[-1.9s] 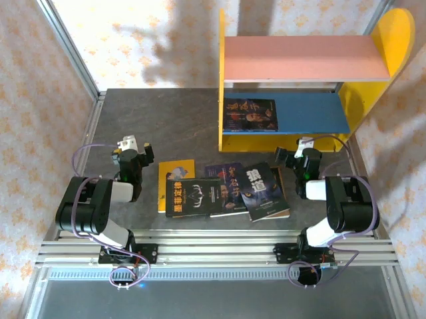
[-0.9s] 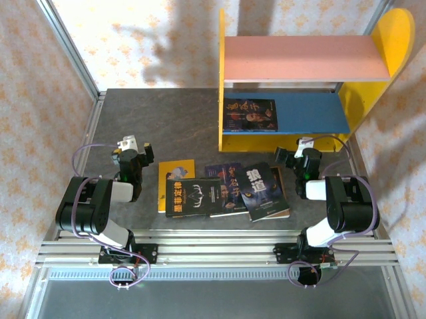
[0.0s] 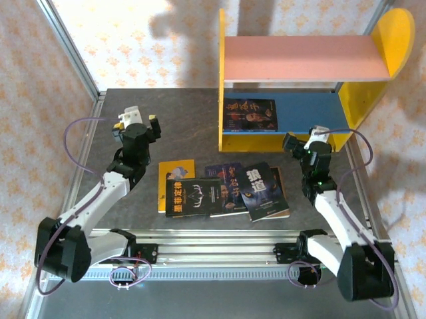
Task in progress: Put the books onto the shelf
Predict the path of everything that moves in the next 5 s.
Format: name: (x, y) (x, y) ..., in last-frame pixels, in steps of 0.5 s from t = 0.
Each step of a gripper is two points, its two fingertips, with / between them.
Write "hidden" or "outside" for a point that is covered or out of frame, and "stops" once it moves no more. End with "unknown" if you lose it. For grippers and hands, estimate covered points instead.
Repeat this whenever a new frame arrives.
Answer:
dark book with wolf cover and white title: (260, 190) (260, 190) (260, 190) (259, 190) (258, 190) (256, 190) (255, 190) (253, 189) (251, 188) stops
robot's left gripper: (122, 124)/(149, 118) (171, 136)/(199, 135) (206, 168)/(232, 170) (218, 180)/(243, 182) (225, 183)/(249, 184) (227, 186)/(251, 188) (229, 188)/(253, 190) (229, 190)/(252, 192) (232, 191)/(254, 193) (239, 181)/(260, 181) (244, 181)/(258, 181)
robot's right gripper: (292, 134)/(316, 140) (278, 161)/(299, 169) (272, 180)/(289, 187) (268, 183)/(283, 189) (263, 184)/(278, 189) (262, 185)/(276, 189) (263, 186)/(274, 189) (264, 187)/(271, 190) stops

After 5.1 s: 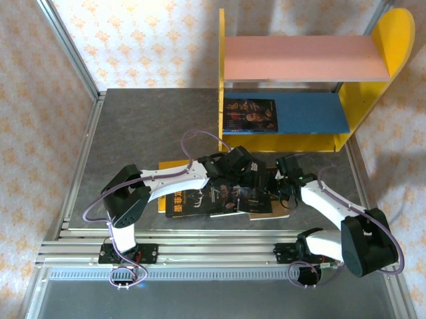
dark book with wolf cover and white title: (253, 185) (251, 184) (249, 183) (224, 170) (191, 152) (173, 141) (173, 138) (173, 139) (177, 140) (196, 145) (226, 153)
robot's left gripper: (244, 182)/(257, 182) (246, 181)/(252, 181) (246, 180)/(249, 181) (219, 167)/(222, 167) (188, 154)/(191, 153) (169, 146)/(171, 144) (170, 144)/(172, 143) (171, 144)/(172, 143) (171, 144)/(172, 142) (161, 154)/(171, 144) (149, 149)/(165, 137)
robot's right gripper: (261, 188)/(269, 191) (261, 188)/(271, 192) (260, 187)/(274, 194) (257, 170)/(271, 179) (239, 159)/(251, 171) (203, 150)/(213, 163) (191, 146)/(197, 162) (193, 147)/(196, 157) (200, 148)/(200, 150) (221, 147)/(222, 148) (250, 155)/(251, 156)

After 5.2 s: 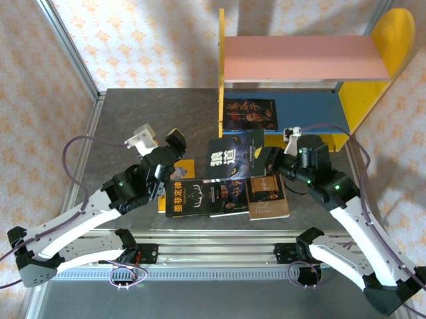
dark book with wolf cover and white title: (236, 156) (249, 140) (261, 124) (262, 114) (258, 108) (253, 107) (251, 110) stops
robot's left gripper: (156, 141)/(174, 131) (199, 142)/(217, 141) (198, 141)/(217, 140) (195, 142)/(214, 141) (190, 141)/(209, 140) (189, 140)/(208, 139) (187, 141)/(207, 139) (186, 141)/(205, 139) stops
robot's right gripper: (258, 152)/(259, 153) (285, 134)/(286, 135) (289, 122)/(290, 123) (284, 113)/(285, 113) (281, 106)/(282, 106) (273, 104)/(274, 105) (272, 107)/(274, 109) (272, 110)/(273, 111) (269, 111)/(274, 114) stops

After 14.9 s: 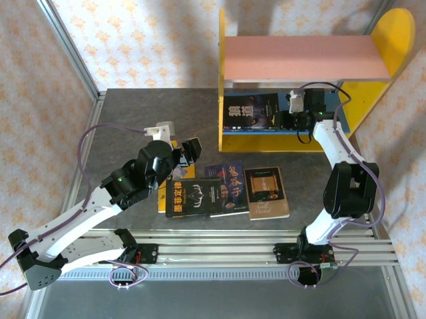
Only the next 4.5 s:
robot's left gripper: (176, 142)/(196, 139) (176, 142)/(195, 140) (175, 142)/(194, 140) (175, 142)/(195, 140) (186, 143)/(206, 141) (192, 145)/(211, 145) (188, 143)/(208, 142) (183, 143)/(204, 142) stops
robot's right gripper: (275, 121)/(278, 121) (275, 122)/(278, 122) (273, 122)/(277, 122) (271, 122)/(278, 123) (275, 124)/(288, 128) (261, 138)/(272, 141) (246, 137)/(258, 139) (238, 132)/(250, 134) (235, 131)/(247, 133) (233, 130)/(245, 132)

